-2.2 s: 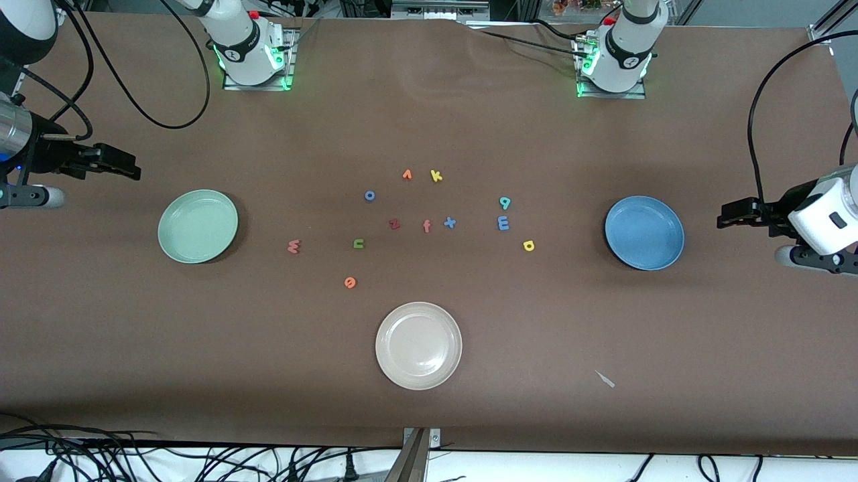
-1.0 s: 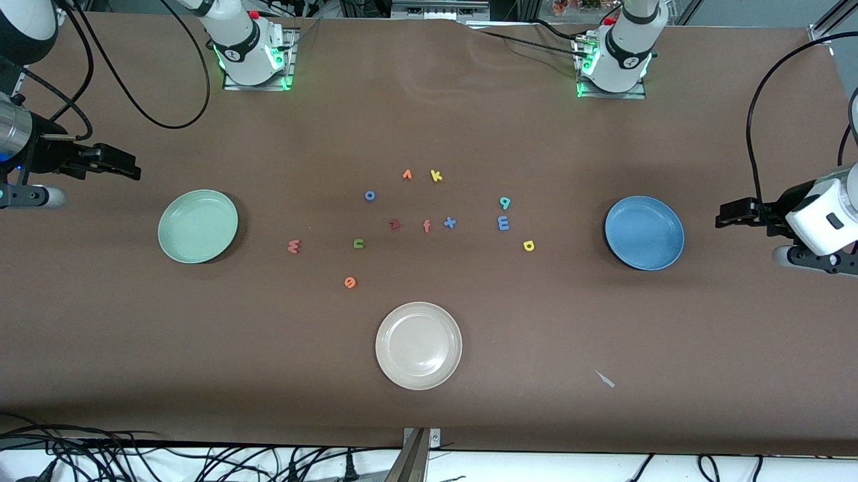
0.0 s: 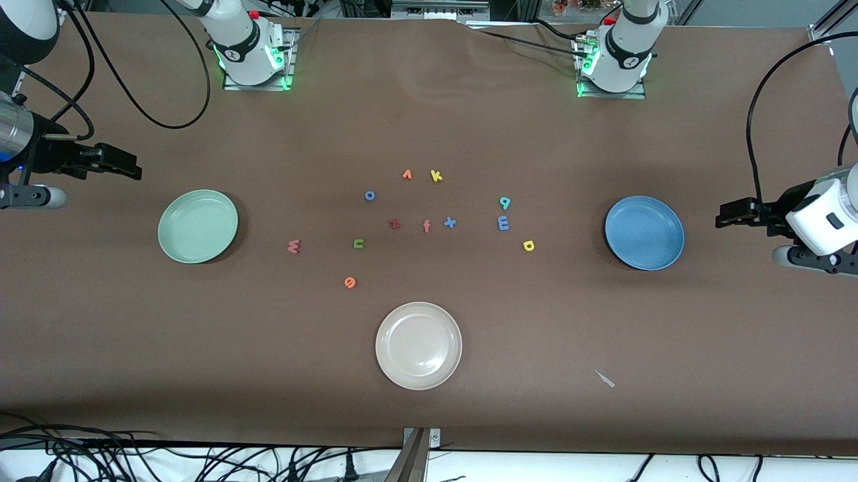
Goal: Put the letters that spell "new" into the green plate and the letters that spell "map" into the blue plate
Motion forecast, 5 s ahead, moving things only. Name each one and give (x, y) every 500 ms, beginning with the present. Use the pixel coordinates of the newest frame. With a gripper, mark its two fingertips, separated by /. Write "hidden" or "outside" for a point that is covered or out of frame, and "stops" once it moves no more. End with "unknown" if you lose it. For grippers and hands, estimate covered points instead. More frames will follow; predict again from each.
robot's right gripper: (88, 174)/(138, 175) (92, 174)/(141, 176) (110, 172)/(160, 175) (108, 172)/(157, 176) (107, 172)/(157, 176) (105, 171)/(154, 175) (99, 169)/(149, 174) (100, 169)/(149, 174) (97, 167)/(146, 172) (98, 166)/(147, 170) (103, 166)/(153, 170)

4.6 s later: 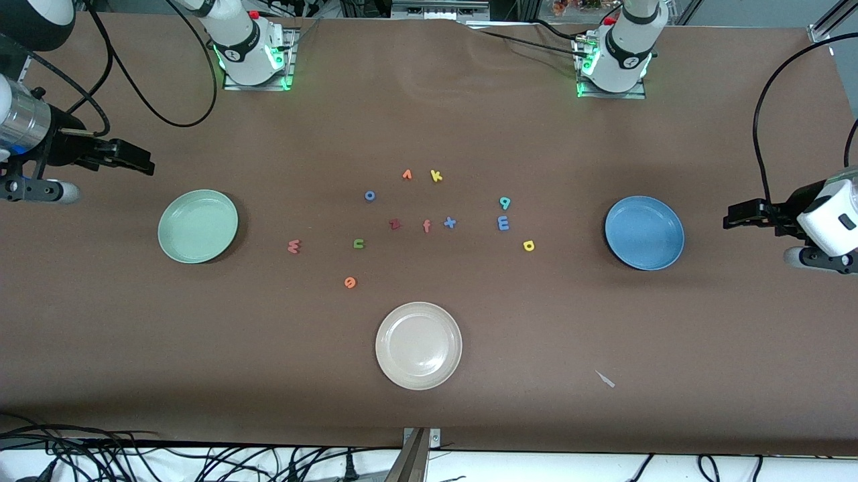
robot's right gripper: (100, 166)/(150, 170) (103, 166)/(153, 170) (108, 172)/(160, 174) (110, 173)/(161, 175) (112, 179)/(163, 182) (141, 209)/(191, 210) (174, 228)/(220, 232) (212, 234)/(254, 239) (238, 243)/(276, 249) (262, 248)/(298, 253) (270, 244)/(304, 249)

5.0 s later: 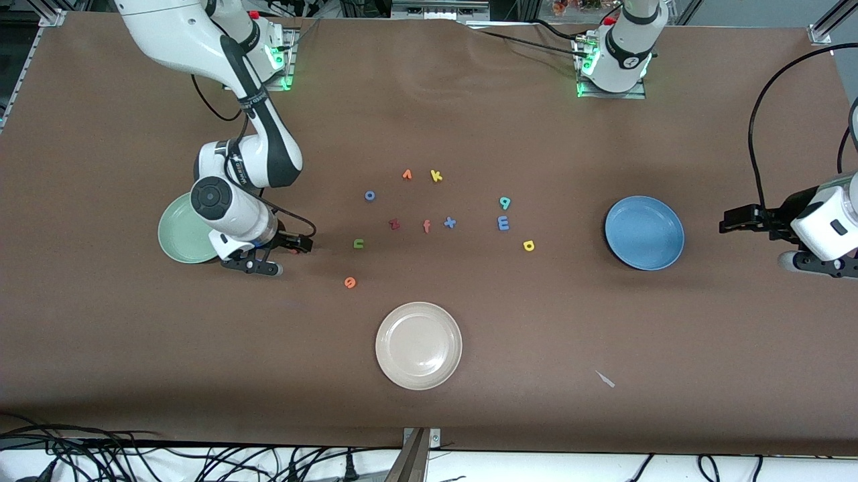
red letter w: (294, 246) (294, 246) (294, 246) hidden hidden hidden hidden (208, 224) stops
robot's left gripper: (722, 228)/(769, 234) (714, 226)/(761, 233) (663, 224)/(708, 225) (591, 238)/(628, 229) (552, 260)/(580, 242) (520, 255)/(545, 237) (519, 247)/(536, 236) stops
robot's right gripper: (270, 243)/(304, 249) (278, 240)/(309, 247) (283, 243)/(308, 250) (290, 247)/(300, 249) (284, 243)/(293, 246) (215, 228)/(225, 231) (190, 221)/(200, 223) (186, 217)/(207, 221) (220, 217)/(254, 228) (280, 223)/(314, 233) (316, 233)/(350, 244)

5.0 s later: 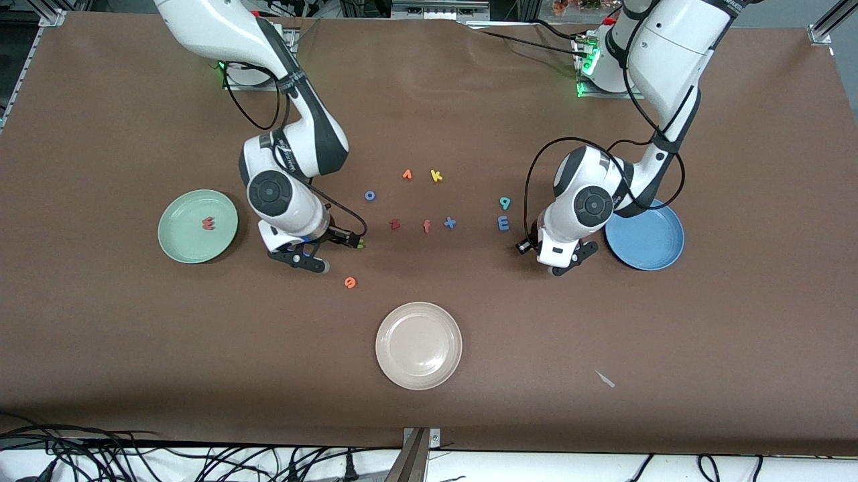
robot's left gripper: (523, 245)/(532, 239) (525, 245)/(534, 240) (586, 234)/(596, 229) (656, 224)/(668, 222) (656, 227)/(668, 227) (643, 233)/(677, 232) (571, 230)/(605, 222) (509, 225)/(538, 214) (494, 226)/(520, 216) (490, 235)/(515, 226) (490, 231)/(511, 224)
robot's right gripper: (314, 233)/(348, 243) (332, 238)/(365, 246) (341, 240)/(371, 247) (348, 243)/(367, 247) (355, 244)/(365, 246) (343, 242)/(353, 244) (269, 238)/(280, 239) (194, 223)/(205, 224) (182, 219)/(202, 223) (181, 226)/(217, 232) (242, 250)/(275, 262)

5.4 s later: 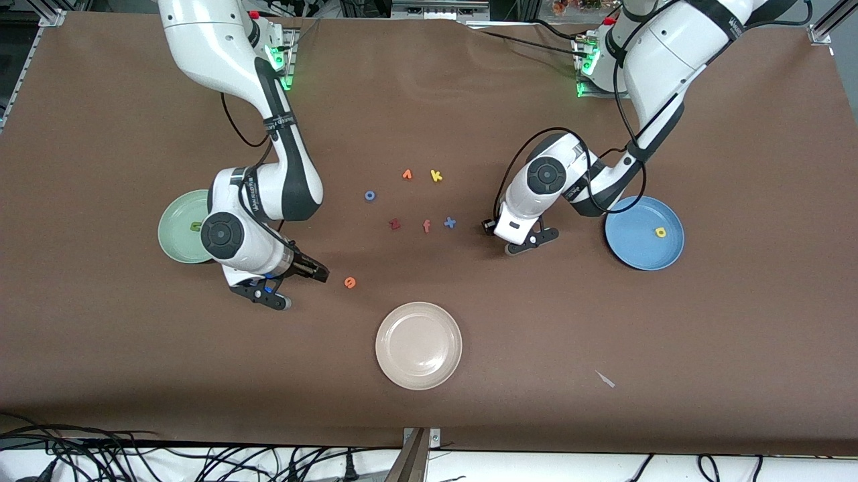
orange letter e: (350, 283) hidden hidden hidden hidden hidden hidden hidden hidden (214, 233) hidden
robot's left gripper: (492, 231)/(508, 225) (493, 230)/(505, 226) (495, 230)/(503, 227) (527, 231)/(536, 227) (593, 230)/(603, 227) (643, 229)/(653, 229) (633, 228)/(654, 228) (597, 230)/(632, 226) (517, 211)/(549, 201) (493, 208)/(521, 194) (492, 204)/(513, 193)
robot's right gripper: (287, 262)/(320, 275) (317, 278)/(350, 289) (331, 282)/(364, 290) (336, 283)/(361, 290) (341, 283)/(358, 288) (346, 280)/(356, 283) (313, 268)/(324, 270) (273, 255)/(284, 256) (223, 232)/(233, 234) (200, 224)/(211, 227) (189, 221)/(221, 230)

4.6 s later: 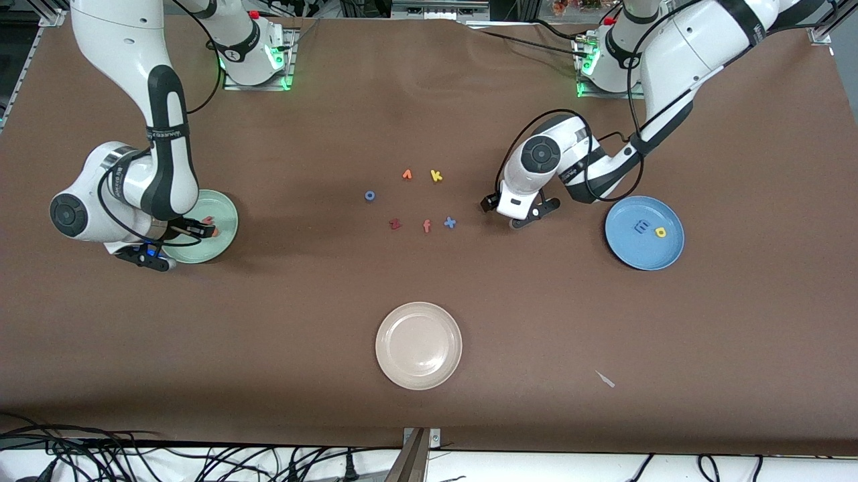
robot's left gripper: (490, 206)/(518, 192) (492, 204)/(512, 193) (494, 203)/(508, 196) (495, 204)/(508, 197) (499, 203)/(508, 198) (505, 210)/(512, 206) (548, 227)/(556, 223) (606, 228)/(615, 225) (618, 231)/(634, 227) (619, 245)/(655, 237) (653, 253)/(695, 247)
robot's right gripper: (194, 223)/(211, 228) (189, 222)/(222, 230) (195, 222)/(228, 229) (199, 223)/(233, 229) (181, 221)/(219, 224) (131, 202)/(175, 200) (93, 155)/(141, 153) stops

